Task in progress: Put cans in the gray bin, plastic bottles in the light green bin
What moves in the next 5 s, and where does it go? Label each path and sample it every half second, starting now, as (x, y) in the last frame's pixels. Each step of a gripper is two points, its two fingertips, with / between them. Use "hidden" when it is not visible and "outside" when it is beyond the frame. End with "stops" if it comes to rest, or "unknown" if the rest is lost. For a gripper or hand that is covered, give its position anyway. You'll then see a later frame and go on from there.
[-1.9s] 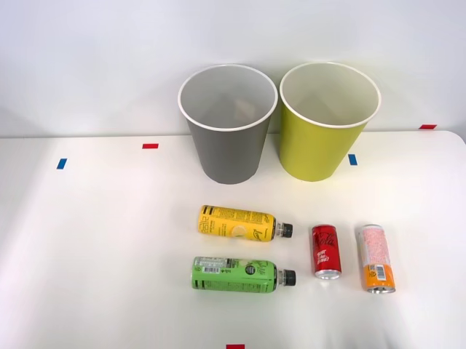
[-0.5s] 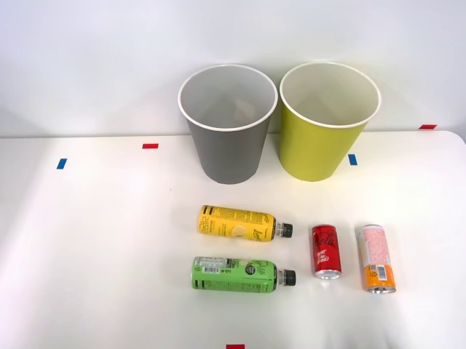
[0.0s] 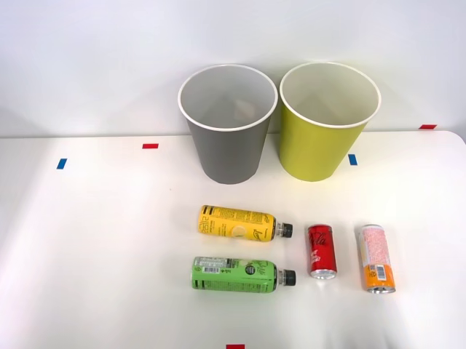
robot's right gripper: outside outside outside outside (345, 327)/(402, 326) (367, 326)/(426, 333) (378, 291)/(433, 301) (365, 261)/(418, 272) (360, 242)/(412, 253) (359, 233)/(409, 247) (359, 234)/(408, 247)

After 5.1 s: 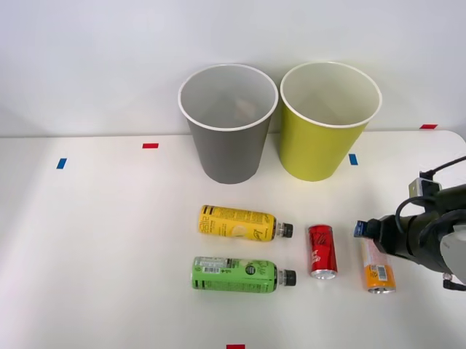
pink and orange can: (376, 259) (376, 259) (376, 259) (376, 259) (376, 259) (374, 259) (367, 256) (367, 247) (358, 223) (325, 178) (291, 117)
robot's right gripper: (359, 235)/(408, 248) (355, 237)/(404, 249) (350, 237)/(397, 249) (345, 237)/(392, 248) (346, 241)/(392, 251) (351, 243)/(385, 250) (361, 243)/(364, 244) (358, 231)/(360, 231) (348, 208)/(349, 208) (315, 159)/(317, 159) (293, 84)/(295, 84)

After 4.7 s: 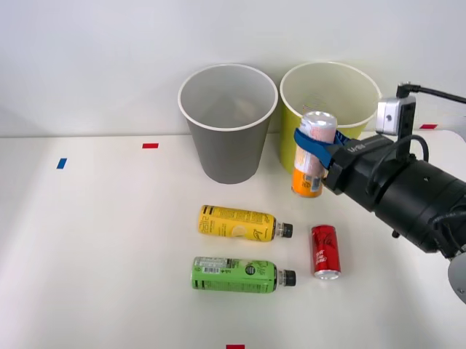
pink and orange can: (313, 154) (280, 98) (247, 50) (229, 48) (222, 79) (221, 121) hidden hidden hidden hidden hidden
robot's right gripper: (304, 132)/(306, 131) (282, 66)/(284, 66) (241, 18)/(243, 18) (212, 25)/(214, 25) (211, 23)/(233, 21) (211, 18)/(261, 4) (259, 78)/(311, 54) (350, 156)/(403, 142) (412, 212)/outside (402, 243)/(454, 259) (382, 253)/(433, 263)

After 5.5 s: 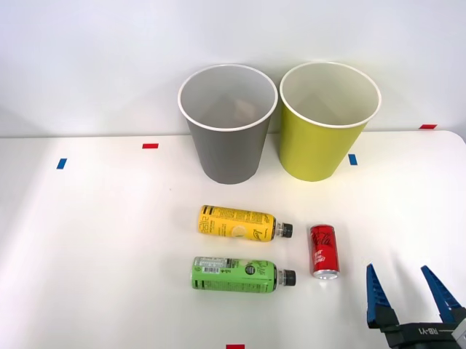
robot's right gripper: (373, 269)/(423, 270) (380, 319)/(439, 318) outside outside stops

